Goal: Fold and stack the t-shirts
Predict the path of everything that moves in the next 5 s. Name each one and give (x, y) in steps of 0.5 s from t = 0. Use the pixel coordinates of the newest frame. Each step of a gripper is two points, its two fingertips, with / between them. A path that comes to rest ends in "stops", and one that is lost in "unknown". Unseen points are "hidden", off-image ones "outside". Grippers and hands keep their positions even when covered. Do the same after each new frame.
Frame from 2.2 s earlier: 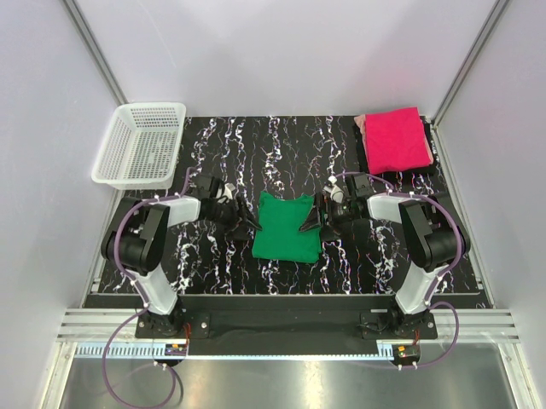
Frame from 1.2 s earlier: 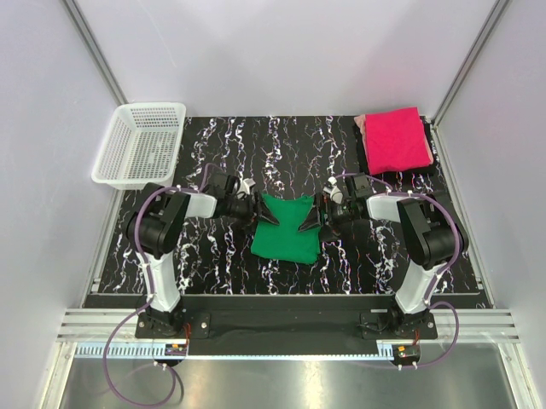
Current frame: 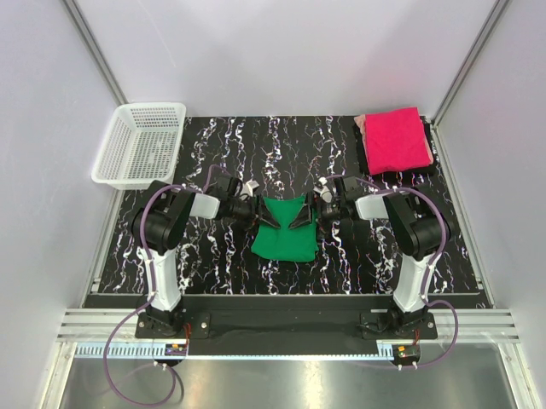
green folded t-shirt: (286, 229) (286, 227) (287, 225) (288, 222) (293, 211) (302, 188) (318, 172) (332, 165) (342, 159) (359, 152) (364, 140)
robot's right gripper: (290, 228)/(301, 238) (288, 225)/(299, 234) (296, 231)/(296, 232) (297, 230)/(297, 231) (303, 213)/(304, 213) (313, 189)/(314, 189) (328, 171)/(329, 171) (339, 163)/(340, 163) (351, 159)/(352, 159) (368, 151)/(369, 152) (372, 141)/(373, 141)

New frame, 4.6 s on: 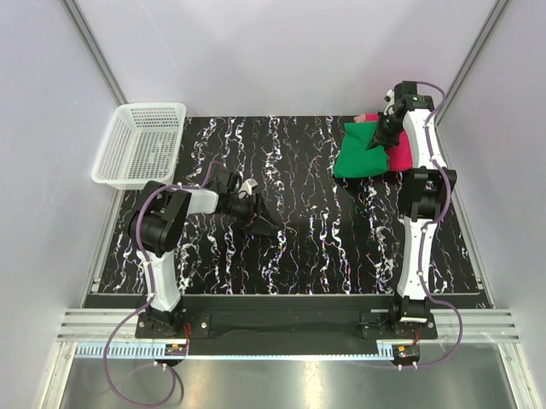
green folded t-shirt: (363, 151) (364, 137) (383, 133) (393, 135) (390, 140) (391, 139) stops
robot's left gripper: (269, 234)/(278, 227) (270, 236)/(278, 228) (272, 241)/(281, 234) (276, 244)/(284, 237) (276, 245)/(284, 238) (278, 247)/(286, 241) (280, 249)/(287, 243) (280, 249)/(288, 243) (281, 250)/(288, 244) stops
robot's right gripper: (370, 151)/(371, 151) (373, 137)/(374, 138) (398, 133)/(399, 133) (405, 135)/(405, 136) (404, 147)/(404, 148) (403, 140)/(406, 142) (403, 131)/(415, 140) (425, 101)/(442, 112) (398, 113)/(407, 120) (392, 107)/(400, 114) (388, 123)/(395, 130)

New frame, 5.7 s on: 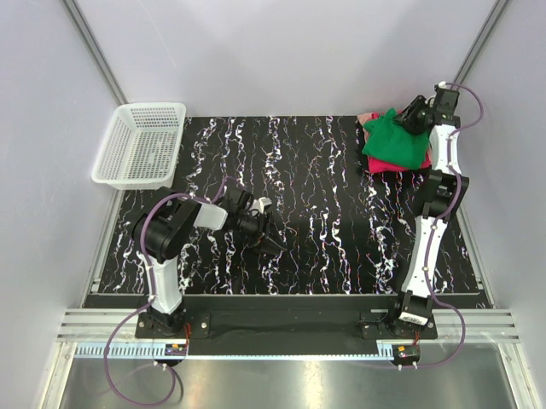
robot's left gripper: (279, 255)/(286, 249) (280, 254)/(287, 249) (282, 255)/(288, 250) (282, 256)/(288, 251) (284, 254)/(290, 249) (284, 254)/(290, 249) (285, 254)/(291, 249) (283, 256)/(291, 251) (274, 261)/(284, 258) (259, 258)/(271, 255) (258, 262)/(271, 260)
robot's right gripper: (395, 119)/(401, 125) (411, 89)/(418, 96) (396, 111)/(401, 117) (388, 130)/(393, 135) (392, 123)/(397, 128) (401, 121)/(406, 126) (410, 127)/(415, 131) (428, 102)/(437, 109) (402, 152)/(407, 159) (364, 223)/(368, 230) (386, 204)/(395, 215)

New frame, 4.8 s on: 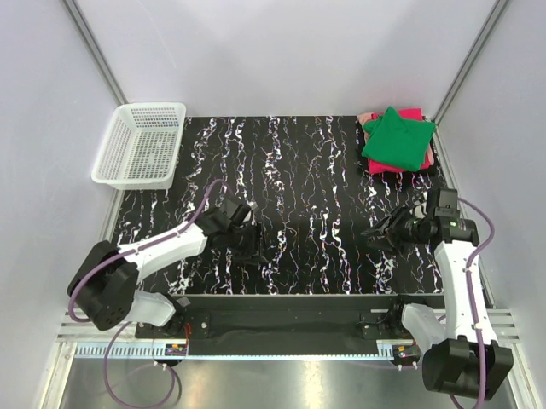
robot's left gripper: (258, 262)/(271, 260) (260, 256)/(272, 254) (252, 254)/(266, 253) (257, 244)/(272, 243) (231, 238)/(247, 234) (236, 236)/(252, 232) (228, 253)/(244, 249) (227, 256)/(243, 251) (226, 257)/(242, 252) (231, 249)/(249, 244) (229, 239)/(251, 235)
robot's right gripper: (364, 233)/(370, 242) (397, 187)/(406, 199) (384, 217)/(393, 230) (393, 217)/(405, 230) (411, 198)/(426, 213) (413, 179)/(424, 190) (403, 151)/(403, 151) (396, 158)/(396, 158) (400, 154)/(400, 154) (386, 138)/(391, 148) (347, 211)/(360, 228)

